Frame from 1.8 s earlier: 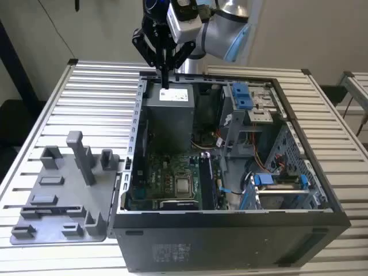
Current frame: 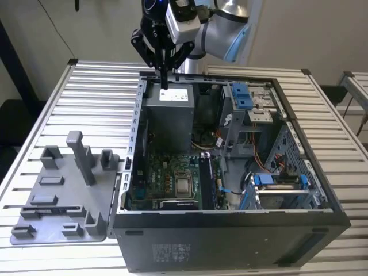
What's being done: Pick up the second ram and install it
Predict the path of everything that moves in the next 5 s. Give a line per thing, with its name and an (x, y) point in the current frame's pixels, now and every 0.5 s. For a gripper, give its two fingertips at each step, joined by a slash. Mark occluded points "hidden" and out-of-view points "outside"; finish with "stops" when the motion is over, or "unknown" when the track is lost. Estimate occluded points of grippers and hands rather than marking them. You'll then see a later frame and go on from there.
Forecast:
black robot gripper: (163, 89)/(166, 89) (162, 89)/(165, 89) (160, 89)/(164, 89) (158, 89)/(162, 89) (155, 89)/(159, 89) (151, 88)/(155, 88) (147, 88)/(151, 88) (143, 88)/(147, 88) (139, 88)/(143, 88) (135, 88)/(138, 88) (131, 88)/(134, 88)

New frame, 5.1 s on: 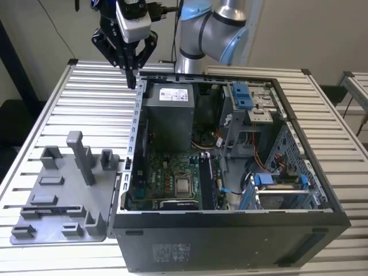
black robot gripper: (130, 88)/(133, 88) (125, 88)/(128, 88) (118, 87)/(121, 88) (110, 87)/(113, 88) (103, 87)/(106, 88) (97, 87)/(100, 88) (91, 87)/(94, 88) (85, 87)/(88, 87) (79, 87)/(82, 87) (74, 87)/(77, 87) (67, 87)/(71, 87)

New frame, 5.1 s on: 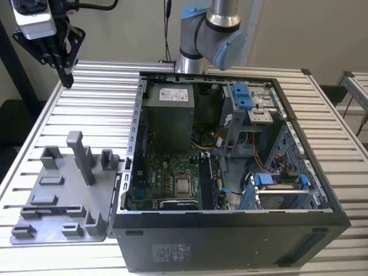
black robot gripper: (66, 87)/(70, 87) (57, 86)/(61, 87) (49, 86)/(53, 87) (43, 86)/(47, 87) (38, 86)/(42, 87) (38, 87)/(42, 88) (38, 88)/(41, 88) (37, 89)/(41, 89) (36, 93)/(39, 94) (35, 98)/(38, 98) (33, 102)/(36, 103)

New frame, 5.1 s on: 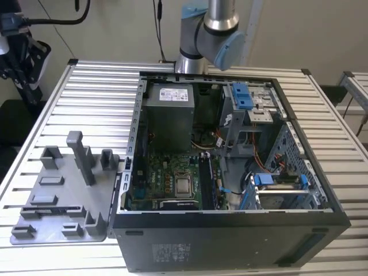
black robot gripper: (33, 103)/(36, 103) (30, 110)/(33, 110) (26, 117)/(30, 117) (24, 124)/(27, 124) (23, 129)/(27, 130) (23, 134)/(26, 135) (22, 138)/(25, 138) (21, 142)/(24, 142) stops

